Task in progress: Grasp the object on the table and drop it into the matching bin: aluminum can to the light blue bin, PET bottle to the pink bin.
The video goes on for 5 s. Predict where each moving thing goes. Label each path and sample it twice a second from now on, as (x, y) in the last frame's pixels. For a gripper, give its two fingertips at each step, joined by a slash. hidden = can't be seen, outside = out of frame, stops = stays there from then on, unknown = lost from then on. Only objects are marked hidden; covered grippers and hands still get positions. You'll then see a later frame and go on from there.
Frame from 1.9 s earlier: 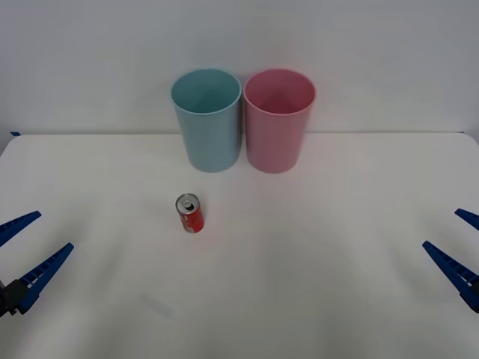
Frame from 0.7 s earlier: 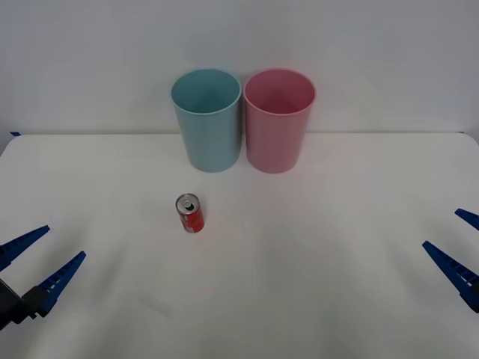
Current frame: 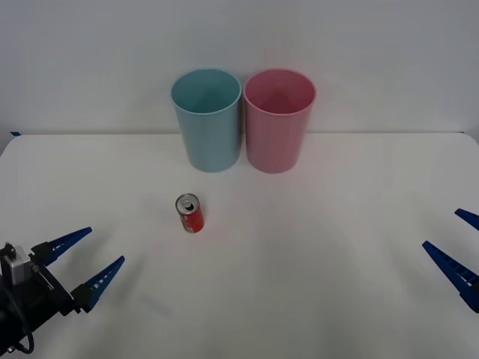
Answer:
red aluminum can: (190, 213) (190, 213) (190, 213) (190, 213) (190, 213) (190, 213) (190, 214) (186, 210) (177, 200) (159, 173) (137, 141)
robot's left gripper: (119, 258)/(89, 231) (145, 247)/(117, 220) (167, 239)/(140, 214) (187, 232)/(159, 207) (201, 224)/(175, 200) (210, 220)/(184, 197) (205, 215)/(190, 201) (199, 208)/(197, 207) (188, 195)/(186, 194) (169, 169)/(167, 167) (149, 136)/(147, 134)

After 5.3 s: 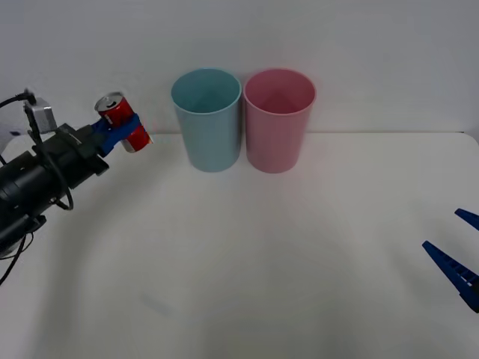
red aluminum can: (123, 122) (136, 90) (160, 61) hidden hidden hidden hidden hidden hidden hidden hidden
robot's left gripper: (134, 115)/(132, 114) (144, 75)/(142, 74) (171, 50)/(168, 49) (195, 38)/(193, 37) (202, 37)/(200, 36) (214, 38)/(187, 32) (210, 43)/(176, 36) (181, 61)/(148, 51) (137, 96)/(104, 81) (98, 137)/(63, 113) (63, 182)/(30, 150)

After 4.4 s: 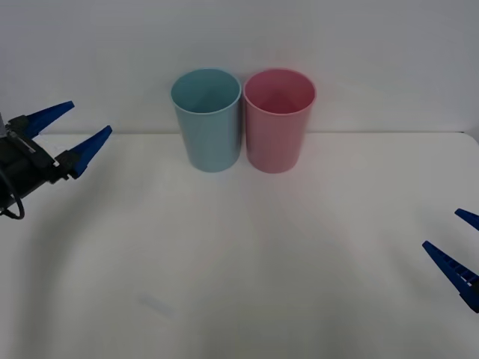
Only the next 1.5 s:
robot's left gripper: (106, 128)/(71, 106) (70, 171)/(37, 141) (41, 211)/(7, 177) (36, 222)/(2, 189)

